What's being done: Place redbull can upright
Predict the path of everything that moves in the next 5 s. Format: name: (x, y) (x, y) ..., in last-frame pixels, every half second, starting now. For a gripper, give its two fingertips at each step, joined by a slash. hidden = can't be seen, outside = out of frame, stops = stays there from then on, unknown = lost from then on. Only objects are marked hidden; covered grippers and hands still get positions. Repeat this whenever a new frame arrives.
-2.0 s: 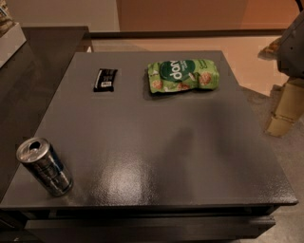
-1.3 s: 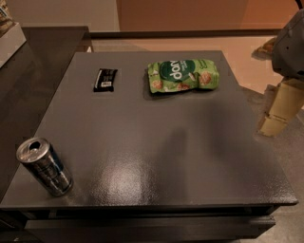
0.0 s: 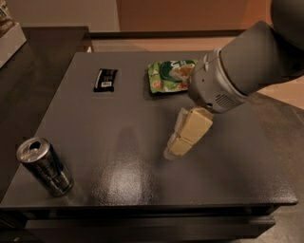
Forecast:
blue and silver Red Bull can: (46, 167) (46, 167) (46, 167) (46, 167) (46, 167) (46, 167) (46, 167) (46, 167) (46, 167) (47, 159) (49, 153)
robot gripper: (166, 157)/(170, 73) (137, 165)/(145, 82) (108, 176)/(123, 93) (81, 195)/(103, 107) (62, 208)/(88, 116) (52, 211)/(79, 121) (47, 211)/(74, 124) (43, 211)/(70, 125) (40, 213)/(64, 128) (38, 189)/(54, 140) (39, 176)/(53, 142)

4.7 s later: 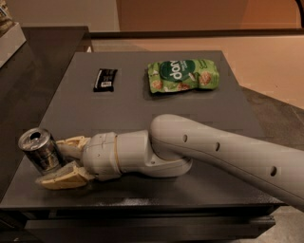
blue and silver Red Bull can: (47, 157) (50, 151) (59, 135) (70, 116) (79, 99) (78, 92) (77, 88) (77, 87) (87, 81) (103, 70) (117, 59)
robot gripper: (37, 181)/(50, 144) (41, 173)/(54, 141) (51, 156)/(63, 127) (64, 135)/(74, 106) (76, 117)/(83, 84) (80, 106)/(83, 73) (81, 101)/(82, 67) (82, 98)/(82, 65) (95, 90)/(91, 59) (112, 77)/(104, 48) (126, 64)/(115, 37)

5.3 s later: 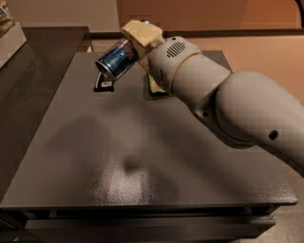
blue and silver Red Bull can: (125, 50) (132, 49) (135, 51) (136, 53) (136, 52) (142, 55) (140, 63) (134, 73) (132, 85) (130, 95) (129, 100)
robot gripper: (134, 55)/(122, 30) (138, 48)/(125, 31) (138, 45)/(123, 37) (139, 44)/(124, 38) (139, 42)/(123, 38) (145, 43)/(129, 42) (142, 49)/(126, 52) (135, 57)/(119, 65) (133, 67)/(115, 80) (131, 77)/(114, 90) (130, 82)/(114, 96)

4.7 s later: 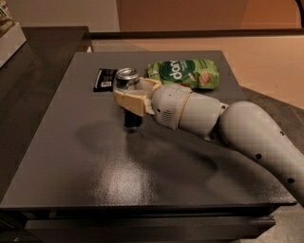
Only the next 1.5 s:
blue and silver Red Bull can: (130, 98) (129, 101) (126, 106) (127, 110)
robot gripper: (131, 80)/(114, 94) (130, 83)/(113, 98) (130, 86)/(110, 103) (143, 80)/(103, 119)

